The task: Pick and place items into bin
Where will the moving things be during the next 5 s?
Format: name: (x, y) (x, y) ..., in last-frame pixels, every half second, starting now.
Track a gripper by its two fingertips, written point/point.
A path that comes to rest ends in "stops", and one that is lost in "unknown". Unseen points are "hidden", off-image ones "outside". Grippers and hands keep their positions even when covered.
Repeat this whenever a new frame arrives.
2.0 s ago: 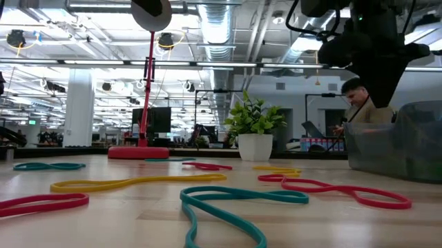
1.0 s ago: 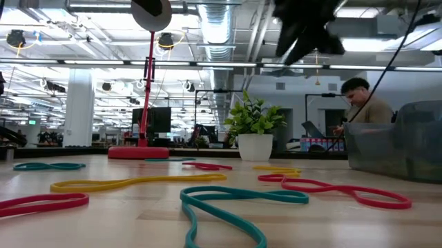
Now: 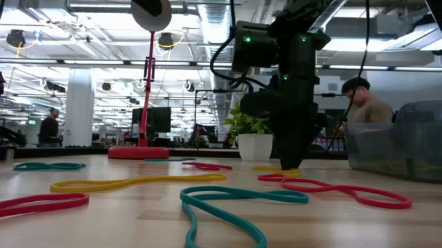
yellow rubber band: (279, 171) (278, 170) (334, 115) (391, 59) (392, 127) (391, 153) (391, 160) stops
yellow rubber band: (134, 183) (134, 183) (134, 183) (134, 183) (134, 183) (134, 183) (134, 183) (134, 183) (134, 183) (143, 180) (188, 164)
robot's left gripper: (156, 16)/(158, 15) (156, 16)/(159, 14) (156, 16)/(159, 14) (157, 16)/(159, 14) (157, 16)/(160, 14) (157, 16)/(160, 14) (157, 16)/(160, 14) (151, 4)/outside outside outside outside
robot's right gripper: (289, 175)/(295, 175) (286, 167)/(287, 167) (305, 41)/(305, 41) (396, 61)/(396, 61) (402, 118)/(402, 118) (377, 130)/(386, 131) (316, 53)/(324, 62) (237, 36)/(240, 47) (203, 128)/(205, 134) (174, 199)/(178, 198) (208, 172)/(208, 172)

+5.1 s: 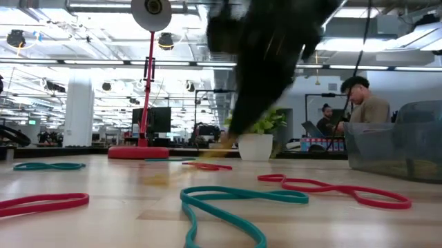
yellow rubber band: (197, 161) (318, 106) (391, 120) (402, 149) (394, 158) stops
robot's left gripper: outside outside outside outside outside (101, 2)/outside (57, 54)/(48, 45) outside outside outside (85, 59)/(85, 59)
robot's right gripper: (234, 136)/(234, 136) (349, 42)/(349, 42) (396, 94)/(396, 94) (384, 140)/(385, 139) (378, 129)/(384, 128) (326, 66)/(334, 74) outside outside/(210, 13) (206, 5)/(211, 18) (206, 4)/(210, 17) (196, 6)/(201, 20)

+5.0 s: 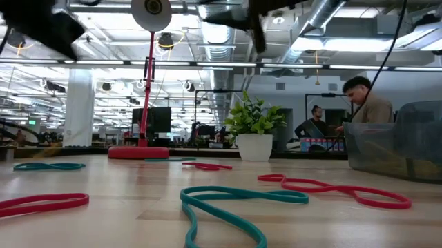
yellow rubber band: (68, 120) (126, 71) (143, 69) (140, 69) (139, 68) (141, 76) (207, 102) (315, 94) (367, 105) (372, 125) (377, 145)
robot's left gripper: (85, 59)/(85, 59) (135, 38)/(135, 38) (136, 32)/(136, 32) (141, 23)/(141, 23) (144, 18)/(144, 18) (145, 21)/(145, 21) (135, 33)/(135, 33) (134, 37)/(134, 37) stops
robot's right gripper: (196, 6)/(201, 20) (128, 10)/(135, 24) (136, 36)/(144, 47) (131, 27)/(138, 38) (131, 26)/(133, 29) (131, 33)/(132, 33) (185, 82)/(185, 83) (347, 59)/(347, 59) (381, 89)/(381, 89) (386, 132)/(392, 130) (370, 94)/(390, 93)

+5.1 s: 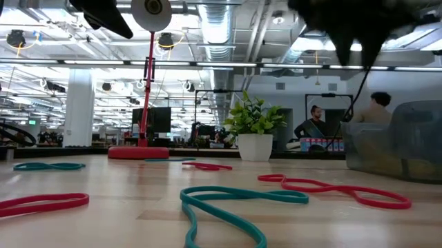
teal rubber band: (49, 166) (49, 166) (49, 166) (52, 161) (58, 154) (131, 63) (159, 38) (161, 39) (158, 42) (158, 44) (165, 39)
robot's left gripper: (132, 37)/(132, 37) (126, 43)/(126, 39) (84, 121)/(79, 117) (50, 174)/(40, 178) (71, 126)/(70, 126) (159, 28)/(159, 28) (171, 18)/(171, 18) (170, 27)/(170, 27) (170, 28)/(170, 28) (173, 23)/(173, 23) (174, 21)/(174, 21)
robot's right gripper: (346, 70)/(365, 74) (231, 5)/(239, 15) (208, 34)/(216, 42) (205, 55)/(213, 62) (201, 51)/(209, 59) (187, 16)/(194, 28) (174, 3)/(180, 16) (189, 30)/(196, 41) (179, 14)/(185, 26) (170, 4)/(176, 18) (169, 16)/(174, 25)

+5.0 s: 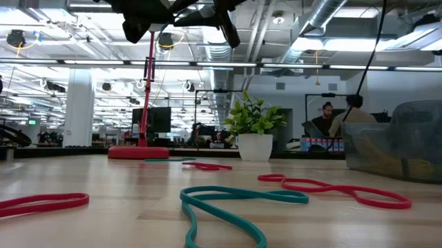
teal rubber band: (165, 39) (165, 42) (165, 46) (189, 60) (314, 83) (401, 98) (423, 123) (423, 146) (423, 164) stops
teal rubber band: (170, 160) (170, 160) (170, 160) (170, 160) (170, 160) (170, 160) (170, 160) (170, 160) (170, 160) (171, 160) (173, 148)
robot's left gripper: (174, 21)/(174, 21) (168, 25)/(168, 25) (167, 26)/(167, 26) (167, 35)/(167, 30) (156, 64)/(157, 58) (167, 72)/(169, 66) (167, 71)/(169, 66) (165, 52)/(168, 46) (181, 112)/(185, 110) (176, 160)/(181, 160) (178, 160)/(179, 160)
robot's right gripper: (169, 16)/(174, 25) (171, 19)/(173, 23) (170, 17)/(174, 26) (185, 43)/(185, 43) (293, 82)/(293, 82) (372, 68)/(373, 68) (437, 70)/outside (309, 15)/(318, 21) outside/(252, 4) outside/(252, 1) outside/(251, 4)

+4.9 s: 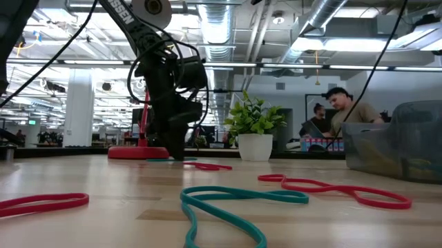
teal rubber band: (171, 160) (181, 99) (183, 58) (175, 47) (173, 43) (176, 41) (184, 39) (184, 39) (184, 34) (180, 41) (266, 81)
robot's left gripper: (177, 160)/(179, 160) (197, 108)/(198, 108) (185, 4)/(185, 4) outside outside outside (181, 0)/(181, 0) outside outside outside (183, 3)/outside
robot's right gripper: outside/(252, 3) (240, 5)/(247, 12) (184, 2)/(191, 12) (173, 0)/(179, 10) outside/(174, 3) outside/(173, 3) (175, 5)/(181, 15) (172, 2)/(178, 12) (173, 4)/(174, 5) (179, 11)/(179, 12) (270, 58)/(270, 59)

